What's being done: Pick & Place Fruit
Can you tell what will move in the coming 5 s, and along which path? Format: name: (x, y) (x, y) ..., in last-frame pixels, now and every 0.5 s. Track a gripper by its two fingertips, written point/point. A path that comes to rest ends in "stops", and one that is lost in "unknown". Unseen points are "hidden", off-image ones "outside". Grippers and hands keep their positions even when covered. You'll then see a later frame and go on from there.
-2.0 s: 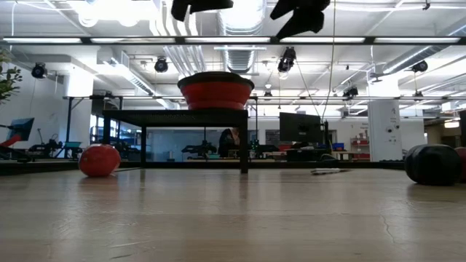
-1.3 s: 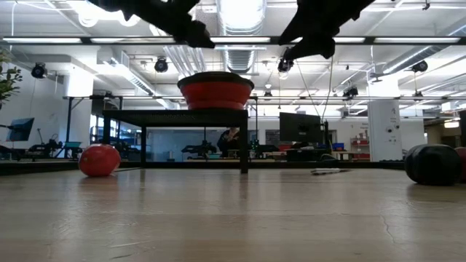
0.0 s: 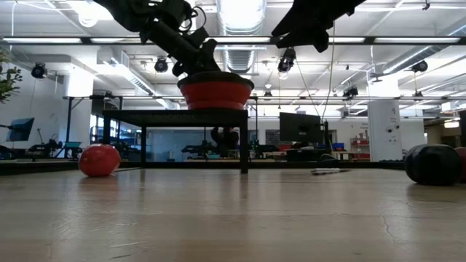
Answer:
robot's left gripper: (212, 68)/(219, 64) (211, 66)/(220, 61) (209, 36)/(215, 29) (208, 16)/(211, 7) (204, 13)/(204, 5) (200, 27)/(198, 22) (201, 25)/(199, 21) (203, 22)/(202, 17) (203, 22)/(203, 16) (204, 27)/(203, 22) (205, 27)/(204, 22)
robot's right gripper: (273, 36)/(277, 46) (273, 37)/(276, 45) (273, 37)/(275, 43) (273, 31)/(274, 35) (294, 26)/(294, 30) (372, 55)/(371, 61) (410, 72)/(400, 83) (436, 105)/(419, 114) (440, 125)/(427, 129) (438, 149)/(425, 152) (430, 177)/(421, 180)

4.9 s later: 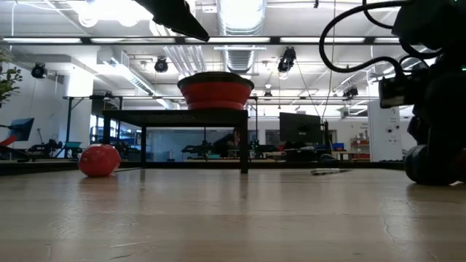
dark round fruit: (434, 164) (432, 164) (428, 158) (397, 126) (330, 58) hidden hidden hidden hidden hidden hidden
robot's left gripper: (205, 27)/(204, 22) (205, 27)/(204, 22) (205, 27)/(204, 22) (205, 25)/(203, 23) (207, 21)/(203, 28) (216, 0)/(215, 13) outside/(231, 20) outside outside outside outside
robot's right gripper: (429, 174)/(420, 177) (429, 179)/(422, 181) (429, 177)/(422, 180) (394, 136)/(387, 148) (320, 53)/(315, 77) outside/(271, 21) outside/(261, 6) outside outside outside outside

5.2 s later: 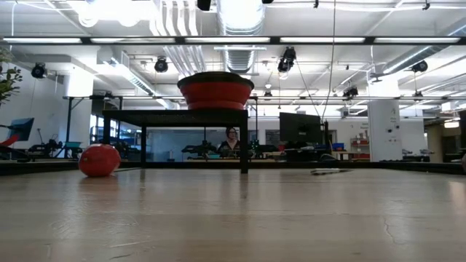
dark round fruit: hidden hidden hidden (207, 22) (198, 51) (199, 57) hidden hidden hidden hidden hidden
robot's left gripper: outside outside outside (201, 13)/(210, 24) (195, 44)/(204, 45) (197, 60)/(207, 59) (195, 63)/(206, 62) (194, 62)/(207, 62) (195, 42)/(205, 41) (195, 34)/(202, 31) (190, 38)/(192, 35)
robot's right gripper: outside outside outside outside/(268, 3) outside/(268, 3) outside/(267, 4) outside/(268, 11) outside/(268, 12) outside/(270, 14) (271, 0)/(270, 14) (272, 3)/(271, 15)

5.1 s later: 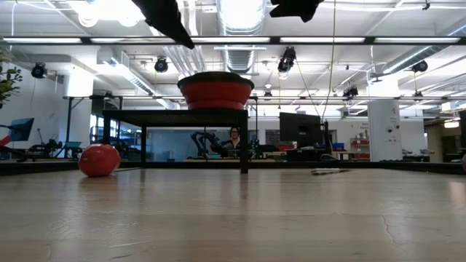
robot's left gripper: (189, 38)/(190, 35) (188, 38)/(188, 36) (187, 38)/(186, 34) (180, 27)/(177, 15) (171, 37)/(167, 25) (169, 48)/(165, 38) stops
robot's right gripper: (272, 3)/(271, 15) (272, 4)/(271, 16) (272, 3)/(271, 16) (276, 11)/(275, 22) (294, 33)/(291, 42) (316, 42)/(312, 50) (409, 63)/(406, 69) outside outside outside outside

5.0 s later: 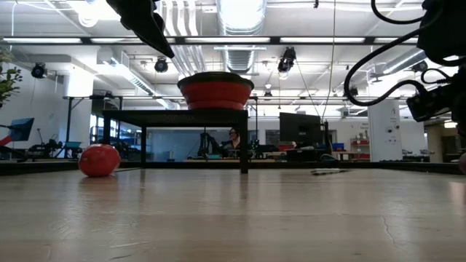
red pomegranate: (465, 164) (439, 121) (414, 77) hidden hidden hidden hidden hidden hidden hidden hidden
robot's left gripper: (170, 47)/(165, 37) (170, 47)/(165, 37) (174, 44)/(168, 35) (198, 7)/(193, 3) outside outside outside outside outside outside outside
robot's right gripper: outside outside (413, 85)/(404, 105) outside/(294, 10) outside outside outside outside outside stops

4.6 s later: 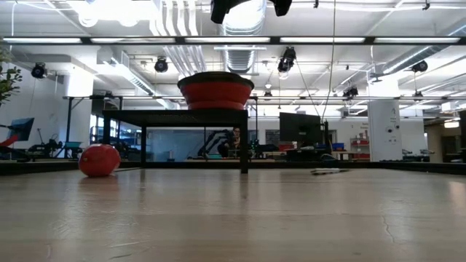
red pomegranate: hidden hidden hidden (212, 30) (206, 53) (207, 62) (207, 71) (208, 76) stops
robot's left gripper: outside outside outside (214, 19)/(223, 26) (208, 50)/(217, 54) (211, 55)/(220, 58) (211, 48)/(221, 55) (203, 24)/(211, 27) (161, 32)/(167, 21) (95, 68)/(114, 66) (81, 87)/(116, 90)
robot's right gripper: outside outside outside (271, 0)/(273, 21) (272, 6)/(274, 24) (273, 10)/(274, 26) (273, 10)/(274, 27) (273, 12)/(275, 28) (274, 17)/(275, 31) (276, 24)/(276, 36) (280, 30)/(278, 41)

